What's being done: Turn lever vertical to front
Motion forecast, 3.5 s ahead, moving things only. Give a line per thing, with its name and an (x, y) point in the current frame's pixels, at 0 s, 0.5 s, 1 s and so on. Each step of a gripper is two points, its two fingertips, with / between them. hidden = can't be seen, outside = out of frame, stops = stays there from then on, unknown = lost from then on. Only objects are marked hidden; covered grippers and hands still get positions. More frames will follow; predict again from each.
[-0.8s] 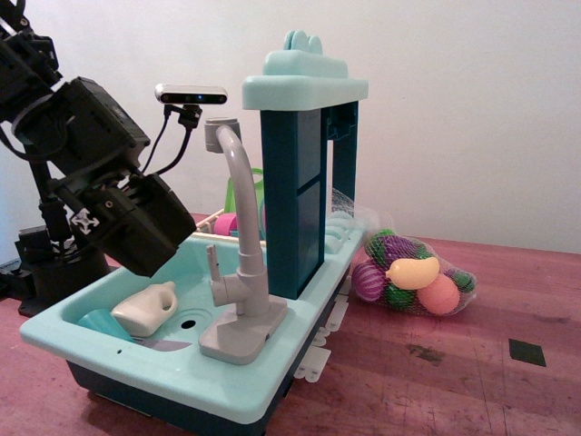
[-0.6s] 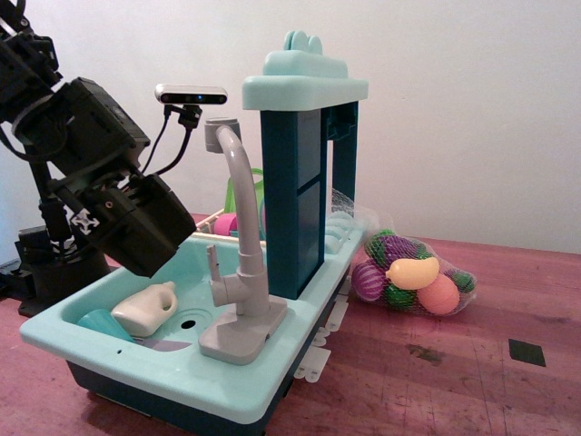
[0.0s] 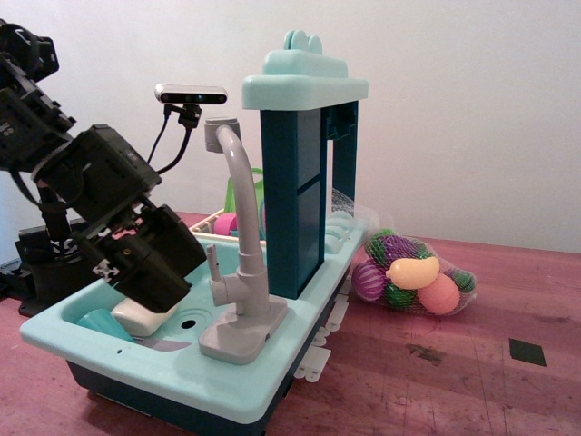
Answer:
black robot gripper: (177, 301)/(199, 263) (220, 286)/(234, 252) (233, 306)/(246, 270) (220, 313)/(233, 278) (192, 311)/(204, 279) (155, 322)/(172, 290) (88, 279)/(111, 249) (89, 279)/(112, 249)

